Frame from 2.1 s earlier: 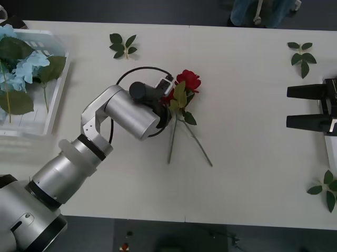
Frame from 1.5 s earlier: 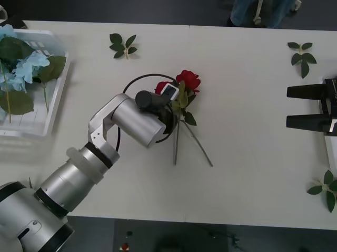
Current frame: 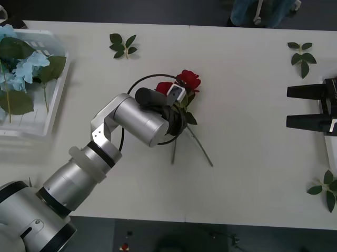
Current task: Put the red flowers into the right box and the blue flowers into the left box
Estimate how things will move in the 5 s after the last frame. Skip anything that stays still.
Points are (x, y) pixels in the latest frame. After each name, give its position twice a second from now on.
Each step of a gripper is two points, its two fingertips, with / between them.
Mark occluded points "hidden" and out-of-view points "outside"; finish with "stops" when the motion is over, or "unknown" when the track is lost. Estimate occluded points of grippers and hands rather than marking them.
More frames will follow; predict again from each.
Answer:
red rose: (181, 107) (180, 107) (178, 105) (162, 108) (122, 120) (97, 131) (97, 135) (97, 135) (101, 132) (111, 121) (121, 110)
red rose: (181, 117) (180, 117) (177, 117) (171, 118) (162, 124) (157, 125) stops
robot's left gripper: (185, 124)/(165, 113) (185, 126)/(167, 115) (174, 122)/(170, 120) (153, 120)/(153, 120) (106, 141)/(106, 141) (93, 151)/(80, 145) (102, 126)/(75, 114) (109, 133)/(84, 122) (113, 126)/(102, 121) (113, 123)/(112, 122) (103, 111)/(103, 111)

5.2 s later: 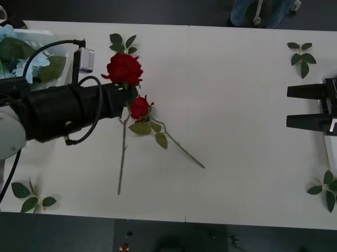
red rose: (125, 106) (176, 71) (230, 46) (233, 52) (236, 58) (240, 64) (240, 63) (246, 59) (314, 55) hidden hidden
robot's left gripper: (128, 95)/(128, 95) (183, 66)/(182, 66) (235, 29)/(235, 29) (244, 25)/(244, 25) (243, 34)/(243, 34) (251, 52)/(251, 52) (249, 50)/(248, 50) (246, 45)/(232, 45) (157, 79)/(149, 71) (112, 87)/(104, 96) (151, 92)/(132, 104)
robot's right gripper: (287, 118)/(288, 92) (290, 115)/(290, 91) (279, 114)/(280, 94) (253, 123)/(255, 106) (227, 118)/(234, 102) (207, 110)/(216, 95) (213, 103)/(213, 102) (213, 102)/(214, 102) (287, 92)/(287, 92) outside outside

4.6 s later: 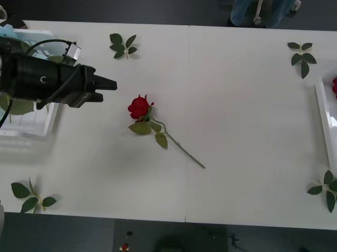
red rose: (158, 125) (158, 125) (158, 125) (158, 125) (158, 125) (159, 124) (159, 123) (137, 121) (127, 119) (123, 119) (123, 119)
robot's left gripper: (115, 86)/(104, 97) (160, 94)/(140, 105) (168, 107)/(142, 120) (159, 110)/(134, 122) (145, 119)/(133, 124) (142, 121)/(142, 121) (157, 108)/(157, 108) (138, 100)/(138, 100) (145, 109)/(124, 114) (129, 115)/(100, 109) (123, 119)/(100, 102)
robot's right gripper: outside outside outside outside outside (315, 111)/(318, 96) (278, 122)/(280, 98) (261, 136)/(261, 112) (261, 131)/(262, 108) stops

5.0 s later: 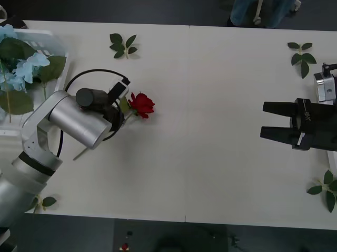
red rose: (123, 119) (123, 119) (124, 119) (128, 121) (133, 86) (144, 52) (175, 57) (214, 73) (229, 71) (234, 71) (235, 68)
robot's left gripper: (123, 119)/(100, 102) (134, 129)/(114, 111) (137, 130)/(121, 113) (129, 124)/(129, 124) (140, 92)/(140, 92) (140, 45)/(140, 45) (195, 53)/(195, 53) (221, 75)/(221, 75) (238, 74)/(238, 74) (245, 71)/(244, 71) (246, 69)/(242, 73)
robot's right gripper: (261, 129)/(263, 107) (261, 128)/(263, 106) (261, 128)/(263, 106) (261, 128)/(263, 106) (261, 128)/(263, 106) (261, 128)/(263, 106) (255, 129)/(257, 109) (248, 130)/(253, 111) (230, 132)/(238, 115) (223, 124)/(228, 115) (226, 120)/(226, 119)

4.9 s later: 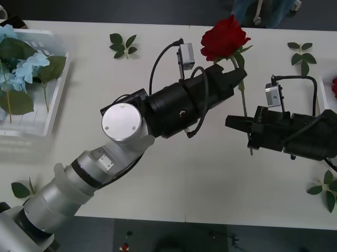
red rose: (234, 69) (240, 65) hidden hidden hidden hidden (335, 120) hidden hidden (335, 120) hidden
robot's left gripper: (245, 71)/(244, 72) (235, 71)/(219, 82) (148, 76)/(134, 74) (99, 113)/(93, 95) (132, 125)/(123, 103) (155, 107)/(143, 85) (147, 102)/(137, 83) (102, 79)/(95, 62) (81, 89)/(74, 71) (82, 111)/(81, 89) (89, 132)/(94, 105)
robot's right gripper: (226, 120)/(226, 119) (229, 116)/(229, 116) (314, 97)/(314, 97) outside outside outside outside (328, 124)/(331, 115) (281, 140)/(287, 111) (247, 149)/(252, 117) (237, 139)/(243, 107)

